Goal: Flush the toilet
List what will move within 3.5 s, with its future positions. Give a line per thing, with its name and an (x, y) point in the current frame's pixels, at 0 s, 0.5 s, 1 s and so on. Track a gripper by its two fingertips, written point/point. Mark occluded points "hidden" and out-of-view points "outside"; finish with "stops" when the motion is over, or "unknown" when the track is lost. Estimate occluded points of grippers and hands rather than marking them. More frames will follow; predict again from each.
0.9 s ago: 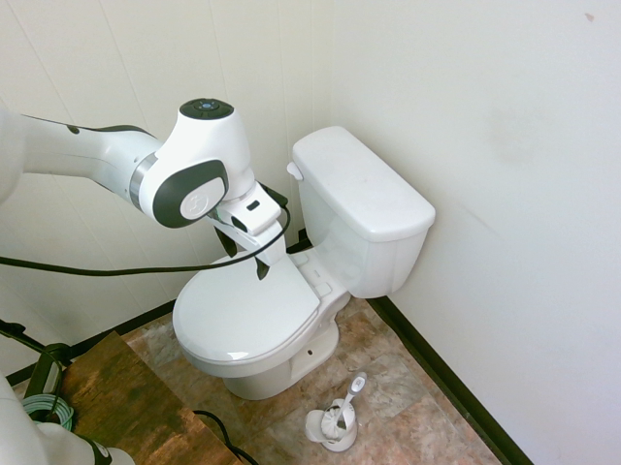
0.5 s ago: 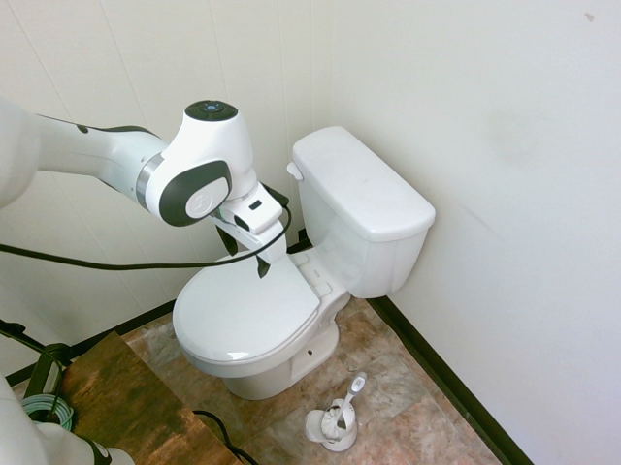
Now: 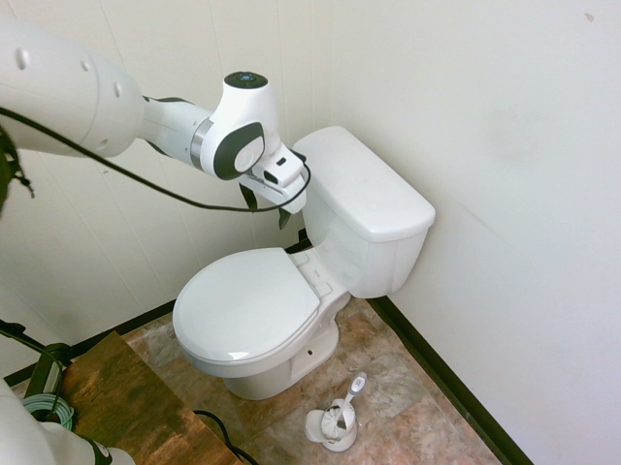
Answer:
robot gripper: (254, 211)/(281, 230) (258, 192)/(284, 208) (264, 175)/(288, 188) (274, 169)/(288, 175) (287, 165)/(290, 166) (288, 164)/(291, 165) (290, 173)/(293, 174) (291, 172)/(294, 173)

